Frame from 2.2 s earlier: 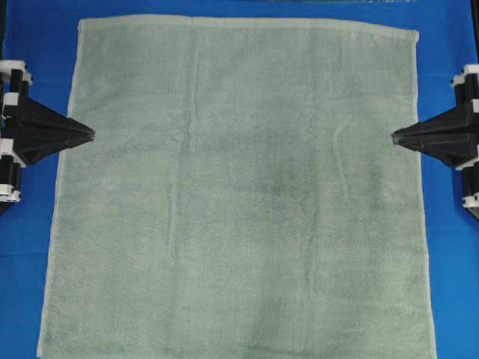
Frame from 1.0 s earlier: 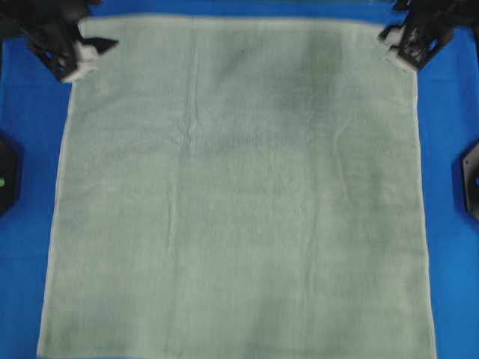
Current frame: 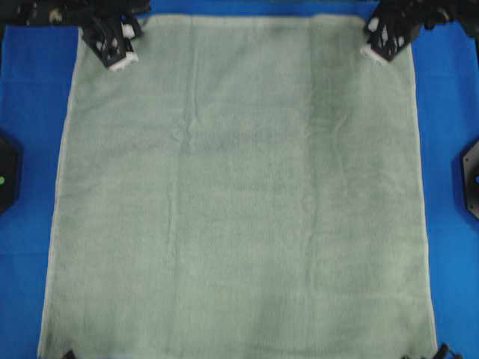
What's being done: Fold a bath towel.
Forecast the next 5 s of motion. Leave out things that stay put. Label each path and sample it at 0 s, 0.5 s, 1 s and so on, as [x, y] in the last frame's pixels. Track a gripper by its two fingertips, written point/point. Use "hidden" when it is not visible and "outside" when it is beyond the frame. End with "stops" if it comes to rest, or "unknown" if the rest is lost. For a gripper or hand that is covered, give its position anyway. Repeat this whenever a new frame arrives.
pale green bath towel: [240, 190] [240, 173] [239, 214] [238, 242] [238, 257] [238, 260] [238, 260] [238, 260] [238, 260] [238, 260] [239, 225]
robot's left gripper: [134, 30]/[136, 36] outside [105, 84]/[107, 91] [87, 250]/[86, 257] [105, 352]/outside [115, 353]/outside [131, 320]/outside [121, 191]/[117, 245] [115, 155]/[119, 200] [100, 176]/[101, 187] [102, 178]/[102, 188]
robot's right gripper: [370, 33]/[378, 19] outside [385, 97]/[393, 82] [395, 253]/[396, 235] [402, 343]/[399, 324] [396, 353]/[395, 334] [398, 358]/[395, 306] [389, 206]/[404, 162] [379, 192]/[395, 154] [376, 185]/[382, 169] [383, 139]/[392, 121]

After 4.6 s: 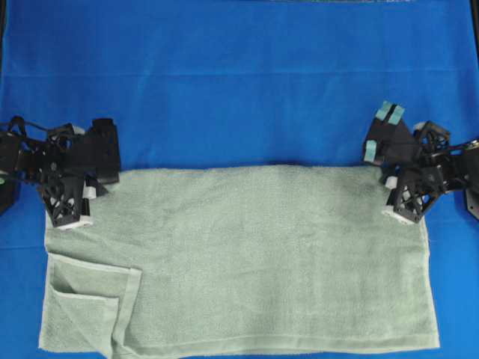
pale green bath towel: [238, 260] [239, 215] [265, 216] [290, 217] [270, 199] [252, 183] stops
robot's left gripper: [100, 181]/[101, 190] [100, 177]/[100, 187] [100, 205]/[100, 217] [149, 337]/[144, 353] [169, 268]/[168, 280] [117, 192]/[120, 199] [107, 172]/[121, 212] [84, 124]/[94, 170] [85, 122]/[96, 168] [92, 125]/[103, 170] [91, 124]/[102, 169]
robot's right gripper: [377, 183]/[384, 166] [388, 115]/[398, 94] [397, 21]/[414, 1] [468, 44]/outside [398, 18]/[417, 1] [301, 15]/outside [289, 20]/outside [362, 55]/[396, 19] [369, 70]/[401, 38] [365, 76]/[388, 53] [384, 61]/[400, 48]

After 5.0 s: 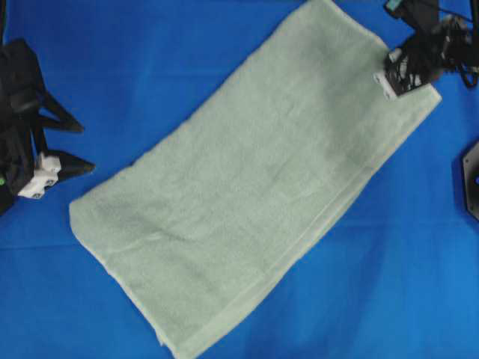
pale green bath towel: [253, 179] [234, 191] [217, 207] [214, 210] [214, 210] [214, 210] [214, 210] [214, 210] [216, 203] [258, 158] [264, 161]
robot's left gripper: [91, 124]/[102, 169] [94, 121]/[103, 168] [96, 119]/[103, 168] [96, 119]/[103, 168] [106, 150]/[92, 209] [102, 247]/[68, 284] [161, 278]/[123, 308] [165, 289]/[154, 298] [163, 253]/[155, 259] [292, 120]/[283, 124] [330, 149]/[321, 156]
robot's right gripper: [384, 61]/[400, 48] [307, 132]/[319, 115] [238, 210]/[248, 191] [236, 208]/[246, 189] [231, 219]/[251, 170] [287, 155]/[313, 109] [297, 149]/[324, 105] [314, 149]/[340, 106] [364, 127]/[396, 85] [393, 120]/[426, 77] [390, 122]/[420, 78]

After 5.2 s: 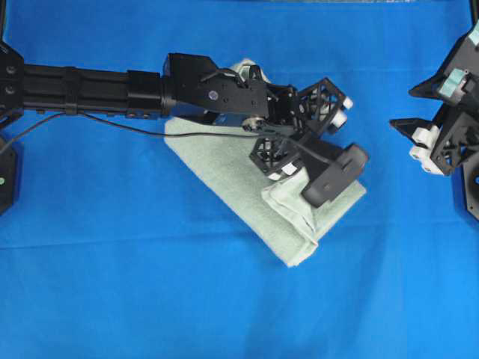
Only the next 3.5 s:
robot's left gripper: [347, 138]/[322, 162] [346, 123]/[332, 175] [304, 102]/[306, 158] [198, 97]/[197, 162] [72, 102]/[65, 167] [54, 123]/[48, 179] stops
robot's right gripper: [386, 123]/[416, 79] [384, 125]/[413, 80] [379, 129]/[406, 83] [377, 131]/[398, 80] [380, 127]/[398, 72] [392, 141]/[405, 87] [398, 142]/[410, 88] [398, 143]/[409, 89]

